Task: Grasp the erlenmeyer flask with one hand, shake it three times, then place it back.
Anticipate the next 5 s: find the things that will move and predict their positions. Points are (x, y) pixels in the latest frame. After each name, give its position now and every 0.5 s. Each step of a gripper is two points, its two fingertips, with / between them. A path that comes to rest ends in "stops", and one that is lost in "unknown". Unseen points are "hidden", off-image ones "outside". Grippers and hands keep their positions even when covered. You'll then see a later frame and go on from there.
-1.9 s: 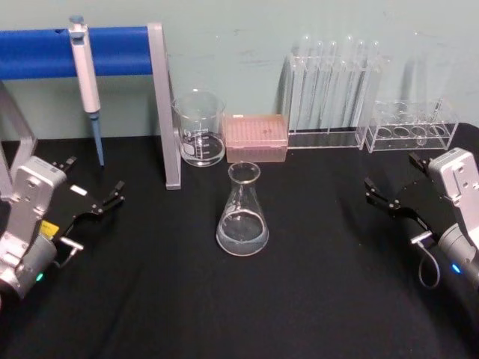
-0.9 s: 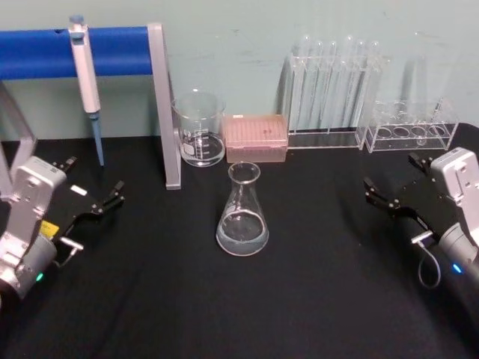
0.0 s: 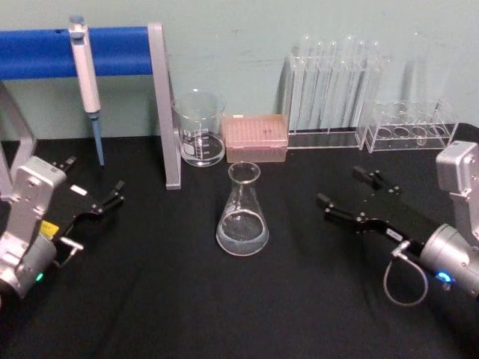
glass erlenmeyer flask: (242, 212) (242, 212) (242, 212) (242, 212) (242, 212) (242, 212) (243, 212) (246, 204) (254, 184) (266, 159) (267, 160)
robot's right gripper: (325, 198)/(360, 172) (281, 213)/(312, 183) (249, 213)/(279, 182) (227, 202)/(257, 172) (221, 196)/(251, 166) (220, 195)/(250, 166) (226, 189)/(244, 171) (228, 186)/(242, 173) (240, 151)/(256, 138) (252, 130)/(268, 116) (253, 131)/(270, 118)

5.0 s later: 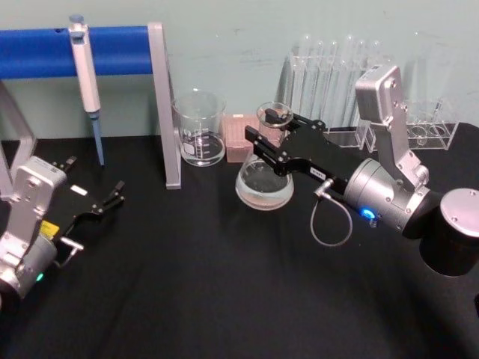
glass erlenmeyer flask: (267, 160) (269, 163) (266, 168) (248, 187) (227, 217) (223, 225) (232, 213) (268, 177) (286, 162) (292, 160) (298, 159)
robot's right gripper: (253, 131)/(270, 118) (255, 134)/(272, 120) (254, 137)/(270, 124) (232, 158)/(246, 142) (205, 197)/(215, 175) (200, 214)/(209, 191) (211, 186)/(222, 167) (252, 143)/(267, 129) (297, 124)/(316, 114) (316, 121)/(335, 113) (304, 123)/(323, 114)

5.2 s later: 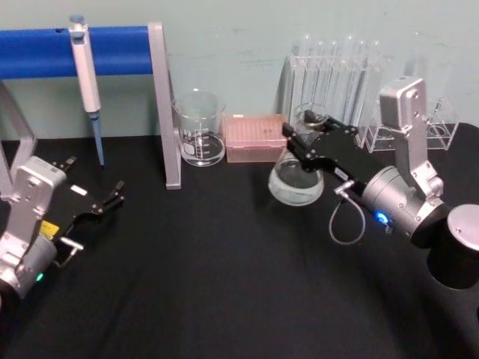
glass erlenmeyer flask: (301, 159) (263, 183) (229, 206) (217, 229) (225, 215) (266, 177) (298, 164) (313, 159) (300, 162) (271, 177) (254, 189)
robot's right gripper: (288, 129)/(306, 119) (243, 153)/(259, 139) (211, 182)/(223, 163) (197, 207)/(207, 185) (208, 189)/(219, 169) (252, 148)/(268, 133) (295, 129)/(313, 119) (313, 126)/(333, 118) (295, 132)/(313, 122) (251, 152)/(266, 138) (237, 164)/(251, 147)

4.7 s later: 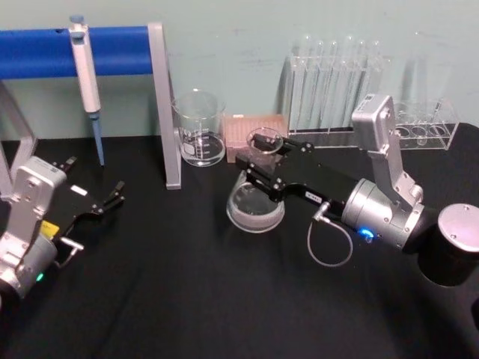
glass erlenmeyer flask: (258, 184) (251, 192) (247, 201) (243, 209) (238, 218) (236, 222) stops
robot's right gripper: (242, 158)/(256, 143) (234, 168)/(248, 151) (226, 180)/(239, 164) (224, 187)/(236, 171) (221, 195)/(233, 179) (218, 199)/(230, 184) (218, 202)/(229, 186) (215, 206)/(232, 182) (212, 212)/(237, 178) (227, 215)/(251, 179) (253, 225)/(274, 187)

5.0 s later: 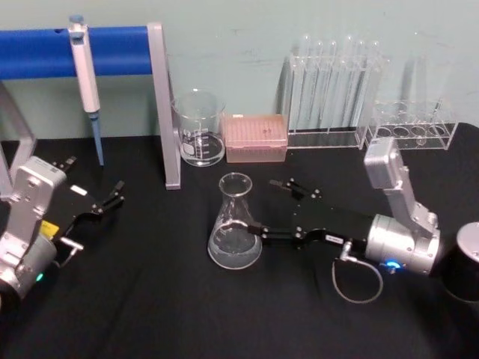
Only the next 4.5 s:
robot's right gripper: (253, 225)/(274, 187) (283, 154)/(314, 125) (298, 156)/(336, 142) (294, 169)/(331, 155) stops

